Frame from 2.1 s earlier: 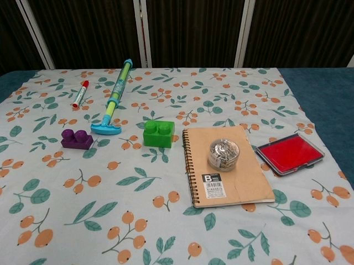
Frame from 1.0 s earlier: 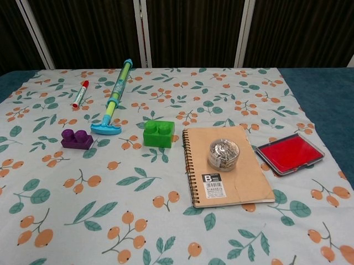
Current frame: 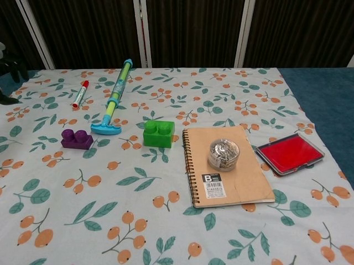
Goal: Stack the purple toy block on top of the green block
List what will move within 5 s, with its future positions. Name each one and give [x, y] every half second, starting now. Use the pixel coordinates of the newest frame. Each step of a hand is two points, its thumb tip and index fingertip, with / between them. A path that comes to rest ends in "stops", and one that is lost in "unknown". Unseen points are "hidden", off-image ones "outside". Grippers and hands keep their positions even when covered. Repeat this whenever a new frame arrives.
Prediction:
robot hand: [18, 102]/[27, 79] [50, 116]/[59, 98] [60, 129]/[69, 111] [68, 140]/[79, 121] [78, 149]/[87, 129] [79, 153]/[88, 134] [74, 154]/[83, 133] [71, 152]/[80, 133] [70, 151]/[79, 134] stops

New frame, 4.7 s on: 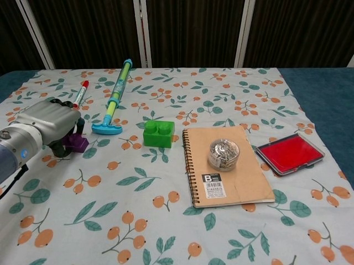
purple toy block: [74, 142] [74, 142] [72, 140] [83, 126] [102, 92] [124, 88] [147, 108] [161, 119] [162, 121] [159, 122] [157, 125]
robot hand: [70, 151]/[79, 135] [70, 152]/[79, 136] [69, 149]/[77, 133] [79, 136]/[87, 119] [97, 101]/[107, 82] [118, 98]/[128, 78] [141, 118]/[152, 98] [155, 128]/[166, 110] [156, 131]/[166, 113] [153, 132]/[164, 114] [152, 136]/[163, 118]

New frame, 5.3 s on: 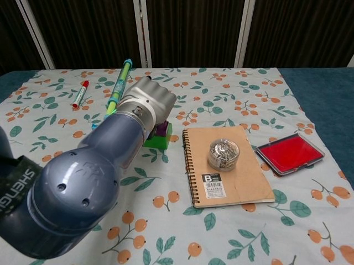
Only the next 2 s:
robot hand: [150, 137]/[161, 119] [147, 140]/[161, 121] [145, 141]/[164, 117] [114, 128]/[136, 93] [34, 98]/[59, 46]

